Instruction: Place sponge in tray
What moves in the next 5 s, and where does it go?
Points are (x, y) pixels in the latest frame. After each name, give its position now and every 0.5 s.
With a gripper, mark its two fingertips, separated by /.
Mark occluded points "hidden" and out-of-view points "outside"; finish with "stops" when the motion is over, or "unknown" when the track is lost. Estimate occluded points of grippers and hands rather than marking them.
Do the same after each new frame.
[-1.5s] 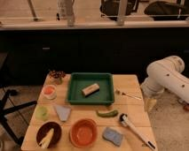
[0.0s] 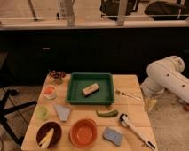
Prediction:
robot's right gripper: (146, 110)/(141, 89) (146, 110)/(141, 89) (141, 112)/(139, 90) (132, 116)/(135, 96) (125, 121)/(128, 100) (125, 122)/(128, 101) (122, 126)/(126, 105) (120, 137)/(126, 116) (116, 142)/(123, 121) (114, 144)/(122, 124) (113, 146)/(121, 127)

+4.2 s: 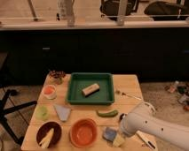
blue sponge: (113, 137) (113, 137) (113, 137) (113, 136) (113, 136) (113, 134) (112, 129) (106, 126) (105, 126) (104, 118) (103, 111)
robot's right gripper: (115, 143)/(121, 122) (114, 145)/(122, 125) (113, 148)/(120, 128) (114, 145)/(118, 133) (116, 140)/(117, 138) (116, 139)/(117, 138) (116, 133)/(116, 132) (111, 128)/(110, 127) (110, 127)/(109, 126) (110, 127)/(109, 125) (107, 111)/(107, 110)

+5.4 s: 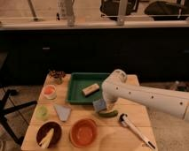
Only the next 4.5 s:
blue sponge: (102, 104) (101, 102) (101, 100) (101, 100) (100, 97) (99, 93) (98, 91) (98, 91) (98, 90) (100, 92)
robot's right gripper: (106, 104)/(106, 103) (105, 100)/(105, 99) (105, 99)/(104, 98) (105, 99)/(104, 98) (104, 95)/(103, 94) (104, 92)/(103, 91) (102, 90)/(101, 89) (102, 89)/(101, 88) (106, 94)/(97, 84) (107, 95)/(95, 83)

